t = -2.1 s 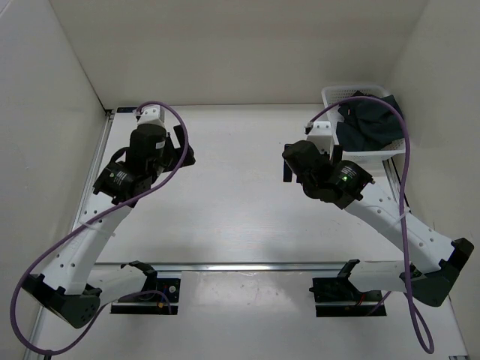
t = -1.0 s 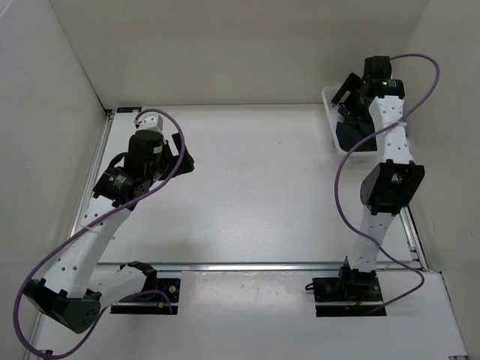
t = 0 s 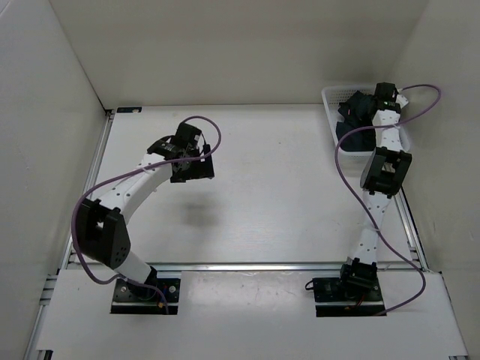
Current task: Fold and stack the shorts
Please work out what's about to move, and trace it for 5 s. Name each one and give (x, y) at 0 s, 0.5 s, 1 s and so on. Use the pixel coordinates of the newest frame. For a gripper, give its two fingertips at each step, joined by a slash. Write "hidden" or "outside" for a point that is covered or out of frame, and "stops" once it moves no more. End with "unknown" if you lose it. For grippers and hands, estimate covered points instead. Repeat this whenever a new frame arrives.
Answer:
dark shorts: (365, 124) (342, 100) (304, 113) (270, 174) (270, 173) (267, 166) (256, 140) (245, 144) (236, 173) stops
robot's left gripper: (186, 180)/(210, 177) (176, 171)/(201, 165) (145, 169)/(171, 158) (174, 181)/(198, 175) (219, 207)/(242, 205) (239, 196)/(239, 196) (174, 101)/(174, 101) (161, 198)/(181, 187) (159, 189)/(178, 175) (168, 199)/(184, 187) (177, 191)/(177, 191)
robot's right gripper: (368, 127)/(368, 127) (359, 70)/(359, 70) (305, 79)/(305, 79) (279, 151)/(303, 156) (266, 218)/(290, 222) (271, 221)/(272, 221) (298, 107)/(298, 107) (273, 195)/(295, 188) (294, 201)/(307, 206) (275, 215)/(288, 230) (280, 213)/(280, 213)

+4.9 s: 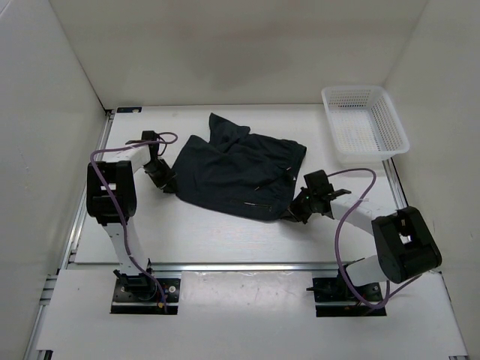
dark shorts: (239, 172) (237, 160) (231, 156) (234, 152) (243, 148) (219, 148) (228, 99) (229, 146) (243, 173) stops
robot's left gripper: (176, 191)/(176, 191) (168, 174)/(168, 174) (158, 143)/(158, 143) (159, 144)/(159, 144) (127, 104)/(127, 104) (126, 75)/(126, 75) (125, 46)/(125, 46) (141, 175)/(156, 160) (144, 170)/(159, 156) (183, 218)/(203, 206) (196, 210)/(196, 210)
robot's right gripper: (280, 216)/(280, 216) (286, 187)/(286, 187) (292, 162)/(292, 162) (298, 159)/(298, 159) (328, 123)/(328, 123) (312, 102)/(312, 102) (306, 62)/(306, 62) (300, 161)/(320, 166) (305, 174)/(326, 181) (307, 187)/(323, 201) (307, 194)/(312, 198)

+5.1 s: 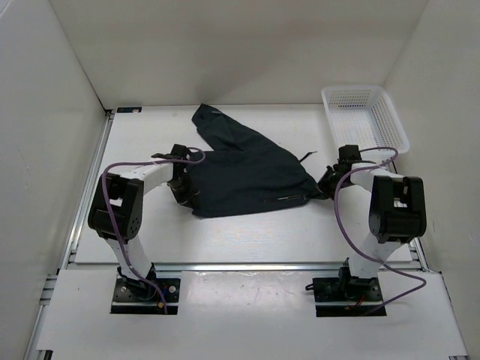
dark shorts: (245, 172) (236, 151) (226, 167) (217, 185) (218, 183) (222, 176) (225, 175) (225, 175) (225, 175) (223, 177) (219, 180)
robot's left gripper: (196, 207)/(196, 207) (177, 153)/(177, 153) (143, 196)/(155, 186) (144, 172)/(164, 158) (149, 181)/(171, 170) (152, 176)/(174, 166) (182, 139)/(198, 132) (192, 139)/(204, 133) (198, 139)/(200, 138) (189, 146)/(189, 146) (174, 153)/(177, 152)
robot's right gripper: (309, 196)/(310, 196) (308, 165)/(308, 165) (254, 234)/(274, 230) (282, 174)/(301, 180) (283, 167)/(290, 168) (291, 137)/(305, 141) (286, 167)/(302, 171) (288, 202)/(303, 206) (279, 209)/(293, 213) (281, 213)/(281, 213) (285, 213)/(285, 213)

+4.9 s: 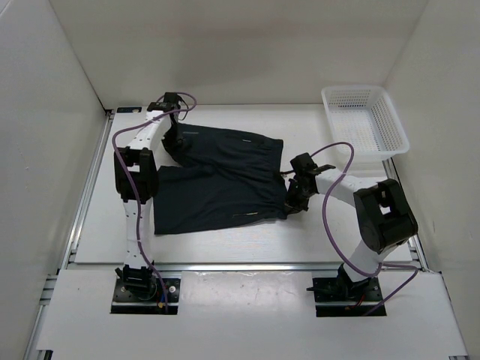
dark shorts: (218, 180) (220, 181) (222, 182) (226, 184) (226, 184) (226, 184) (226, 183) (227, 182) (228, 180) stops
robot's left gripper: (173, 153)/(176, 152) (179, 150)/(179, 150) (175, 172)/(175, 172) (169, 130)/(183, 122) (188, 148)/(205, 143) (184, 157)/(192, 154) (154, 165)/(162, 160) (164, 158)/(178, 152) (155, 177)/(170, 169) (167, 239)/(182, 226) (184, 235)/(184, 235)
robot's right gripper: (285, 213)/(285, 213) (287, 214)/(287, 214) (289, 215)/(289, 215) (284, 172)/(303, 176) (281, 144)/(299, 150) (285, 149)/(285, 149) (293, 149)/(293, 149) (287, 132)/(298, 137) (279, 138)/(291, 143) (296, 197)/(310, 203) (292, 203)/(307, 212)

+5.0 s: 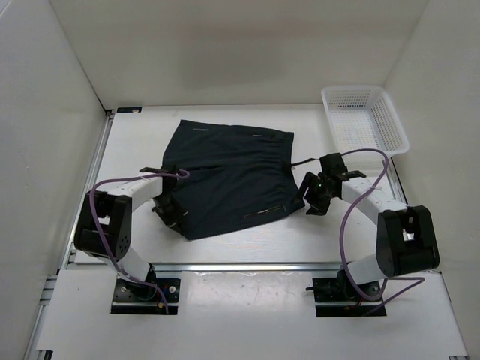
dark shorts: (230, 178) (231, 176) (235, 173) (236, 164) (239, 160) (240, 160) (242, 163) (243, 176) (242, 188) (238, 197) (238, 196)
robot's left gripper: (183, 233)/(183, 233) (178, 221)/(178, 221) (177, 189)/(177, 189) (184, 133)/(184, 133) (181, 127)/(199, 116) (168, 176)/(187, 166) (181, 173)/(183, 172) (175, 168)/(175, 168) (161, 216)/(180, 204) (156, 178)/(176, 167) (166, 195)/(177, 189)
robot's right gripper: (292, 203)/(306, 212) (297, 211)/(297, 211) (312, 209)/(312, 209) (306, 162)/(306, 162) (305, 142)/(322, 154) (299, 174)/(319, 186) (298, 181)/(301, 183) (304, 177)/(304, 177) (308, 206)/(329, 216) (302, 199)/(321, 209) (307, 202)/(307, 202)

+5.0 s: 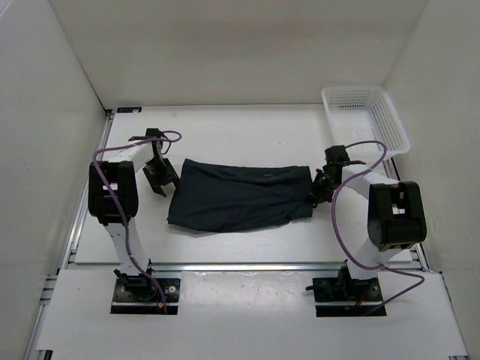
dark shorts: (238, 196) (245, 196) (240, 195) (226, 197) (220, 195) (220, 196) (220, 196) (217, 196) (211, 196) stops
robot's left gripper: (166, 195)/(177, 189) (171, 202)/(181, 196) (187, 201)/(187, 201) (188, 201)/(189, 201) (165, 201)/(175, 194) (189, 169)/(212, 163) (211, 176)/(225, 175) (218, 172)/(218, 172) (197, 171)/(208, 168) (183, 186)/(205, 180) (190, 188)/(206, 184)
robot's right gripper: (307, 202)/(307, 202) (314, 185)/(314, 185) (282, 164)/(282, 164) (224, 164)/(224, 164) (235, 172)/(243, 170) (246, 181)/(263, 181) (271, 182)/(289, 185) (282, 178)/(300, 182) (284, 178)/(301, 183) stops

